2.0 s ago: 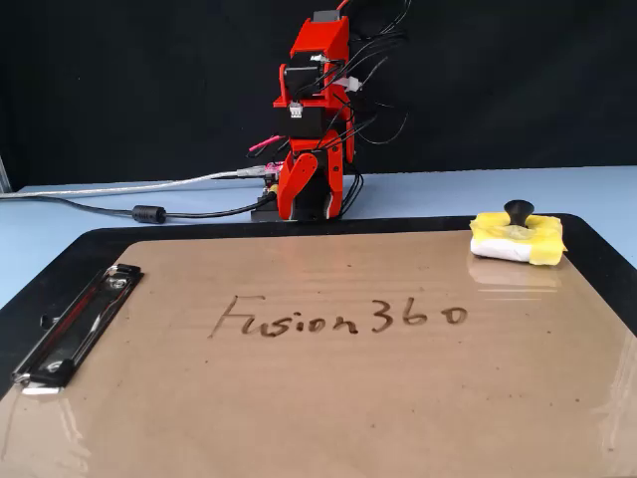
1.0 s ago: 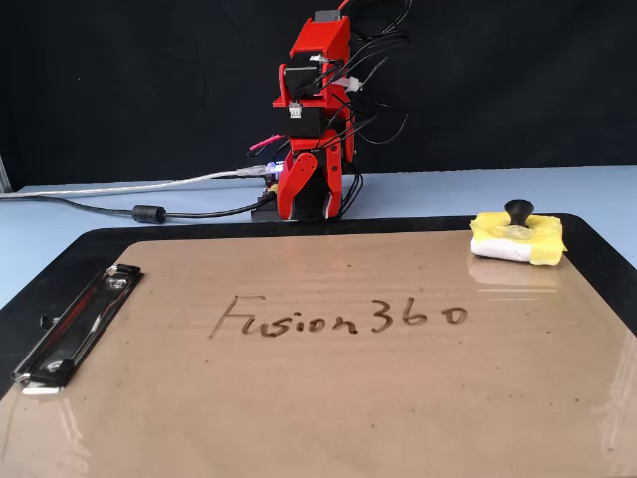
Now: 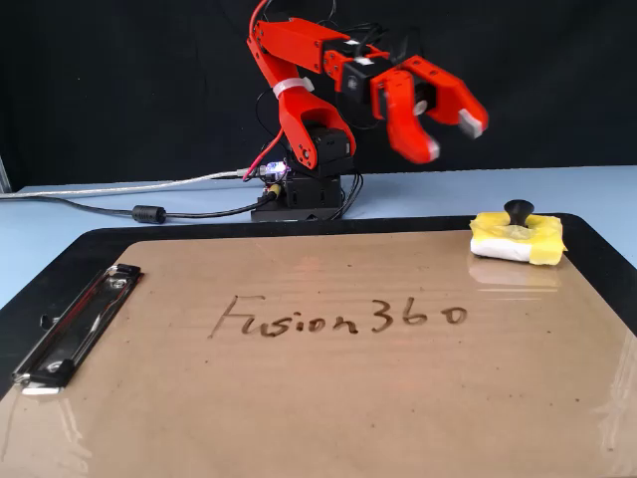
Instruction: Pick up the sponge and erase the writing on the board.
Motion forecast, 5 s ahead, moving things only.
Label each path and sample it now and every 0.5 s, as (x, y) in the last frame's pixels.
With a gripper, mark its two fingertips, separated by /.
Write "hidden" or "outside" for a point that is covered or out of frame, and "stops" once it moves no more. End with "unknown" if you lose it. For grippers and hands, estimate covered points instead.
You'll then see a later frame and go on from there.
yellow and white sponge with black knob: (518, 237) (518, 237) (518, 237) (518, 237) (515, 237) (513, 237) (395, 261) (277, 284) (278, 252) (252, 283) (227, 316)
red robot gripper: (433, 156)/(477, 131) (503, 182)/(538, 157) (526, 216)/(546, 193) (523, 228)/(538, 210) (527, 232)/(538, 216) (530, 235)/(539, 222) (396, 261)/(412, 258) (262, 288)/(285, 294) (256, 255)/(275, 260) (223, 286)/(242, 291) (191, 319)/(213, 325)

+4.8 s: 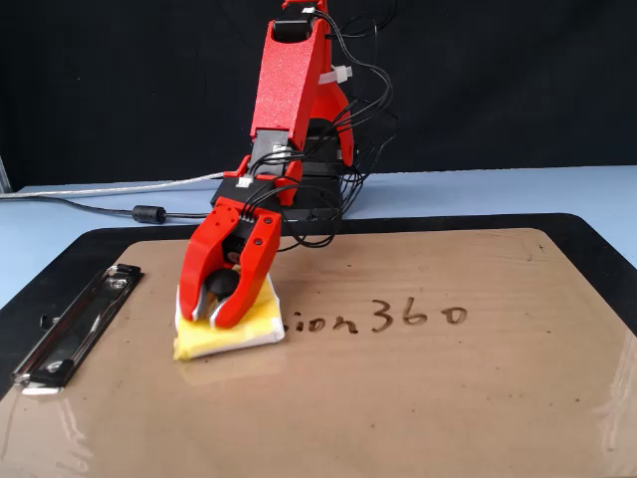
yellow and white sponge with black knob: (228, 314) (226, 319) (237, 295) (204, 333) (221, 319) (271, 313) (285, 299) (299, 290) (316, 283) (322, 342) (334, 341)
red robot gripper: (193, 319)/(215, 325) (189, 321)/(210, 327) (213, 295)/(232, 301) (170, 332)/(191, 340) (188, 311)/(208, 318) (248, 311)/(266, 314) (265, 300)/(283, 302) (283, 292)/(300, 293) (304, 286)/(321, 286) (307, 347)/(327, 347) (322, 346)/(342, 346)

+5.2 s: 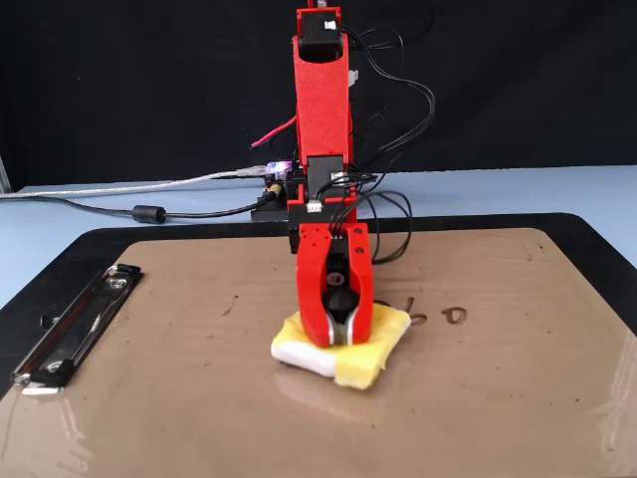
yellow and white sponge with black knob: (340, 340) (360, 321) (375, 300) (367, 271) (366, 262) (373, 261) (387, 261) (437, 297) (439, 280) (509, 293) (494, 240)
red robot gripper: (329, 345)/(349, 345) (355, 325)/(374, 323) (375, 304)/(391, 300) (367, 276)/(383, 273) (367, 266)/(382, 264) (376, 266)/(391, 263) (392, 266)/(407, 261) (441, 299)/(460, 293) (446, 281)/(464, 273) (524, 296)/(540, 287) (511, 243)/(524, 230)

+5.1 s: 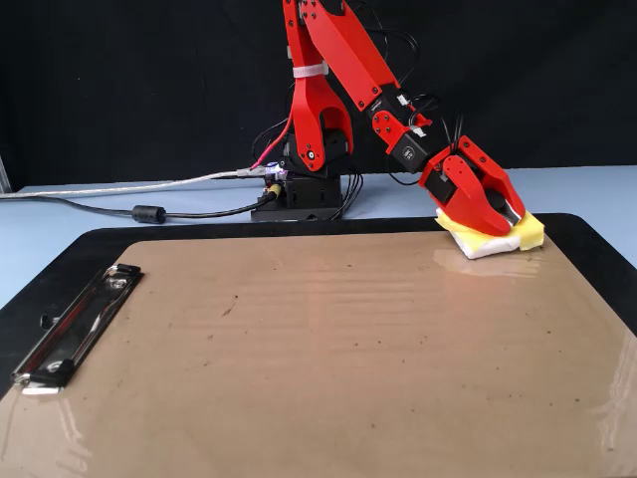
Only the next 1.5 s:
red robot gripper: (509, 232)/(521, 219) (490, 234)/(521, 211) (371, 207)/(422, 197) (293, 213)/(332, 210)

